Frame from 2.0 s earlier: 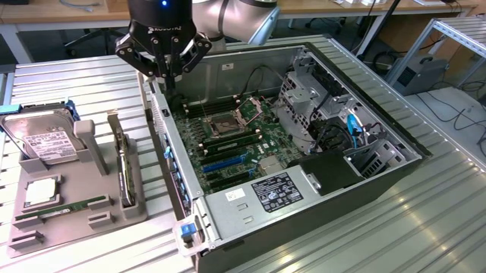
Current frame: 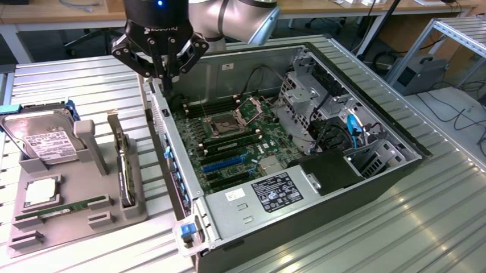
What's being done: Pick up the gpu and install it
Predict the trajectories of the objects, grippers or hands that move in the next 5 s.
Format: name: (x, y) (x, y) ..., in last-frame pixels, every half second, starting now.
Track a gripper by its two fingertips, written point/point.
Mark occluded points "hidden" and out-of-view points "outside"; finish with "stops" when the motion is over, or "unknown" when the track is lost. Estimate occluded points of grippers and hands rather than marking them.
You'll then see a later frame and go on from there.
gripper: (168, 93)/(168, 93) (167, 93)/(167, 93) (167, 93)/(166, 93) (166, 94)/(166, 94) (165, 94)/(165, 94) (164, 95)/(163, 95) (162, 96)/(161, 96) (157, 98)/(156, 98) stops

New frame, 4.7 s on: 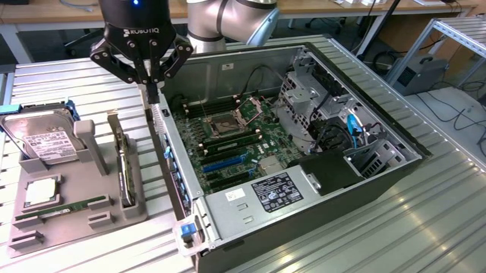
gripper: (154, 100)/(154, 100) (153, 100)/(153, 100) (152, 101)/(151, 101) (151, 101)/(150, 101) (149, 101)/(149, 101) (147, 102)/(147, 102) (144, 101)/(144, 101) (139, 96)/(139, 96) (132, 94)/(131, 94) (126, 95)/(125, 96) (120, 100)/(120, 100)

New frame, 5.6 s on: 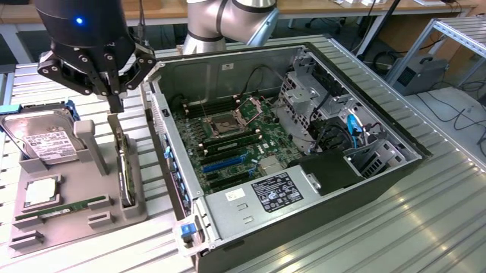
gripper: (118, 109)/(118, 109) (116, 116)/(116, 116) (114, 123)/(113, 123) (111, 130)/(111, 130) (111, 130)/(111, 130) (111, 130)/(111, 130) (111, 130)/(111, 130) (121, 128)/(101, 132) (128, 126)/(93, 132) stops

